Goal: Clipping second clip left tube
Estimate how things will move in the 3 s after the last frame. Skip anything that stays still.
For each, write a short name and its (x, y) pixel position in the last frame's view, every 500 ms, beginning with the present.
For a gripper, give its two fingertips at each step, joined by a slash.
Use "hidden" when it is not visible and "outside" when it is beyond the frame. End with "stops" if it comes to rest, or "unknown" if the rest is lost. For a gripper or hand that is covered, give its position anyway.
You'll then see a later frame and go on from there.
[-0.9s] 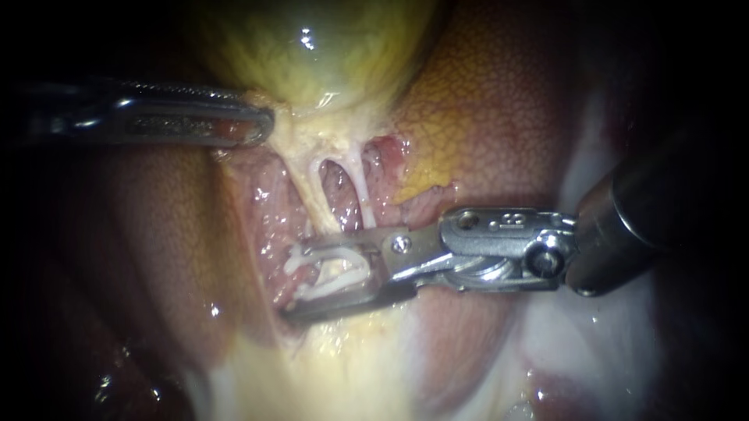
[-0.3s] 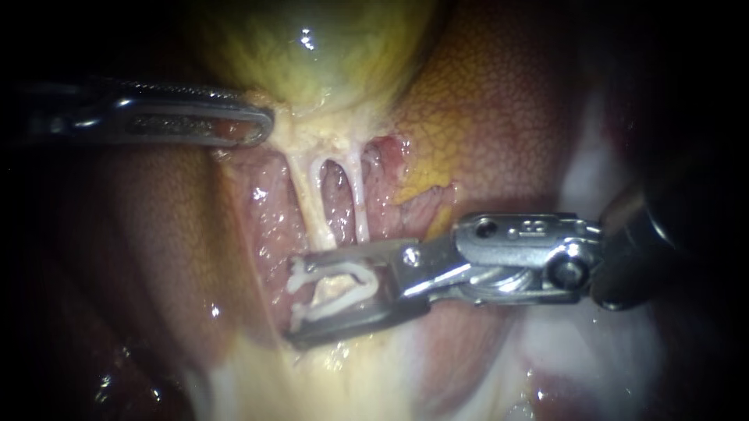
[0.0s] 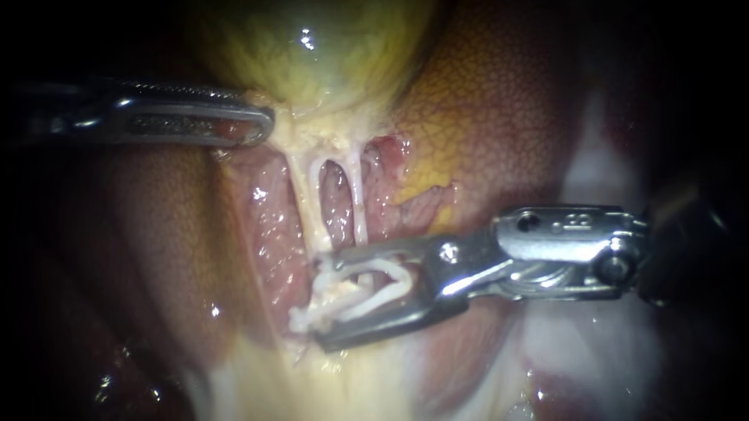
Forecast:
white surgical clip: (364, 290) (389, 280) (383, 265) (368, 261) (352, 268) (335, 281) (318, 295)
right gripper: (321, 258)/(320, 345) (343, 249)/(349, 332) (344, 236)/(346, 315) (331, 233)/(326, 308) (312, 246)/(310, 310) (289, 270)/(296, 317) (266, 294)/(282, 325)

